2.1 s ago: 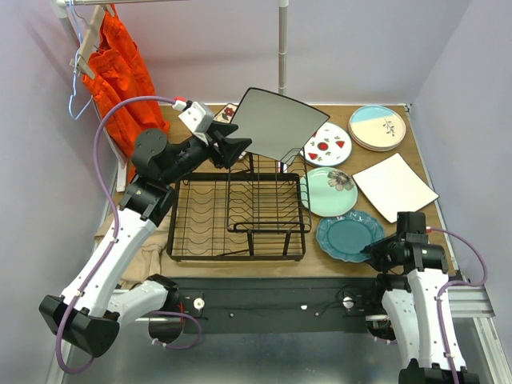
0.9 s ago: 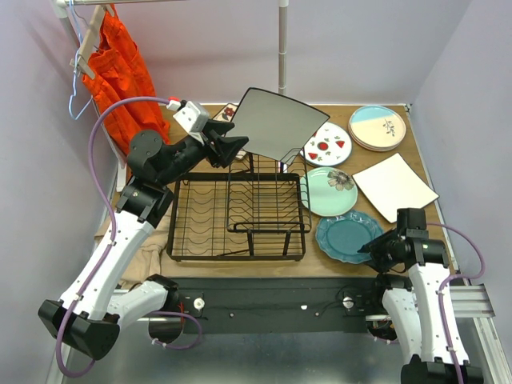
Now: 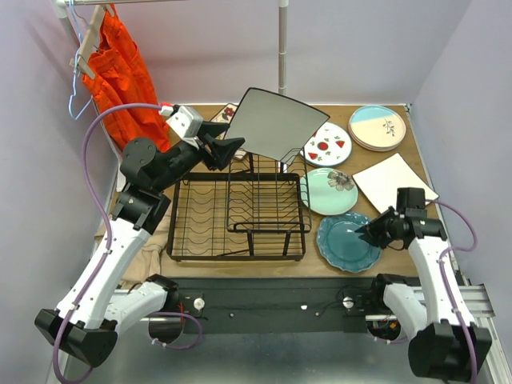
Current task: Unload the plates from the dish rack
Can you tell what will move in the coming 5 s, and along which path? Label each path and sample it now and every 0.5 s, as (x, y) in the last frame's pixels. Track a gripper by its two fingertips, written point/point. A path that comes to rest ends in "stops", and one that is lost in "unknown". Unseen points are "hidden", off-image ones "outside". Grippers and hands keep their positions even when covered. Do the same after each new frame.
robot's left gripper: (230, 124)/(244, 137) (226, 128)/(240, 140) (214, 122)/(230, 133) (210, 121)/(226, 131) stops
robot's right gripper: (357, 231)/(360, 235) (345, 211)/(345, 211) (326, 208)/(326, 208) (318, 216)/(318, 216) (319, 221)/(319, 221) (320, 223)/(320, 223) (325, 230)/(325, 230) (320, 217)/(320, 217) (320, 218)/(320, 218) (322, 220)/(322, 220) (328, 226)/(328, 226)

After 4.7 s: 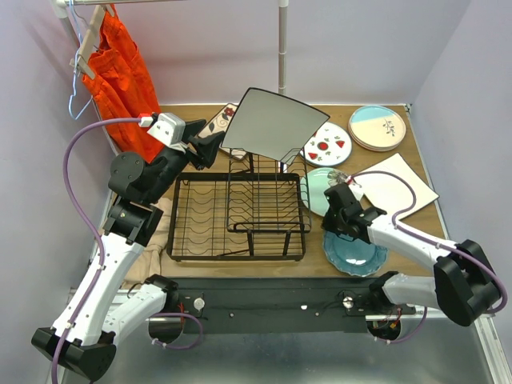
robot's left gripper: (207, 120)/(224, 130) (206, 119)/(223, 130) (207, 120)/(224, 130) (212, 113)/(229, 125) (216, 116)/(232, 129) (206, 133)/(223, 147) (206, 136)/(223, 151) stops
robot's right gripper: (325, 224)/(325, 224) (329, 226)/(329, 226) (321, 198)/(321, 198) (325, 161)/(346, 163) (318, 121)/(347, 112) (286, 118)/(307, 95) (279, 119)/(293, 94) (275, 133)/(283, 109) (275, 131)/(281, 111) stops

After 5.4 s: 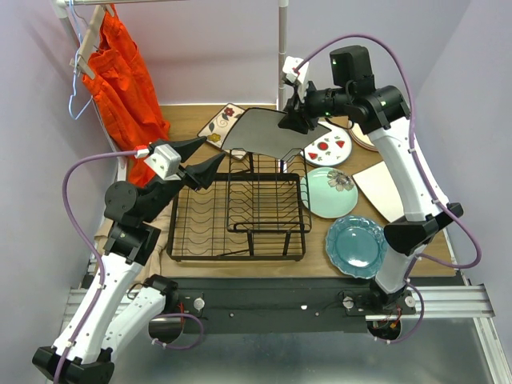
white square plate with dark rim: (274, 134) (274, 133) (274, 131) (274, 127) (275, 123) (276, 118) (278, 108) (286, 95) (328, 87) (389, 103) (408, 135)
robot's right gripper: (277, 125)/(281, 114) (278, 121)/(279, 117) (280, 121)/(280, 118) (281, 115)/(282, 112) (282, 113)/(282, 110) (283, 108)/(284, 105) (287, 102)/(289, 99) (296, 89)/(298, 86) (360, 59)/(363, 58) (416, 91)/(418, 92) (422, 139)/(423, 142)

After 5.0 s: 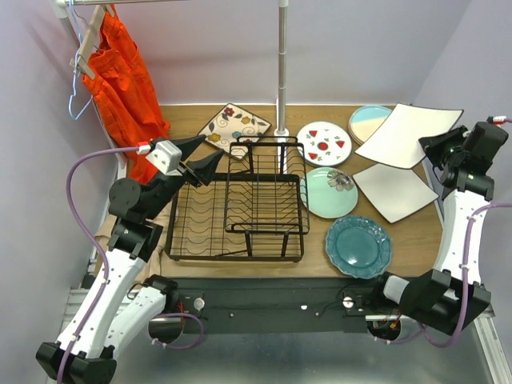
white square plate with dark rim: (408, 135) (408, 151) (407, 155) (404, 160) (401, 166) (399, 171) (398, 173) (398, 176) (398, 177) (400, 181) (402, 185)
robot's right gripper: (422, 139)/(423, 142) (422, 160)/(422, 162) (420, 162)/(421, 164) (416, 165)/(416, 167) (414, 174)/(414, 176) (411, 179)/(411, 181) (411, 180)/(411, 182) (410, 183)/(410, 185) (409, 187)/(409, 189) (411, 186)/(411, 194) (418, 194)/(419, 205)

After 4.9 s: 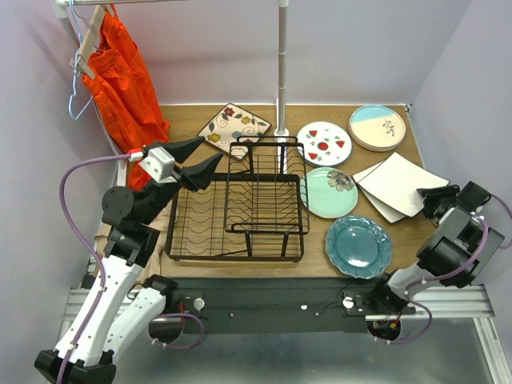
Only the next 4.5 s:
robot's left gripper: (205, 137)/(222, 151) (205, 137)/(222, 151) (206, 138)/(222, 153) (206, 138)/(223, 153) (207, 138)/(223, 153) (207, 138)/(223, 153) (207, 138)/(223, 153) (209, 137)/(225, 152) (215, 131)/(229, 148) (215, 146)/(227, 164)
robot's right gripper: (419, 190)/(421, 201) (418, 197)/(420, 211) (418, 205)/(421, 219) (418, 204)/(419, 215) (415, 204)/(415, 214) (415, 204)/(416, 215) (423, 200)/(426, 221) (396, 123)/(412, 144) (363, 121)/(383, 127) (355, 137)/(372, 142)

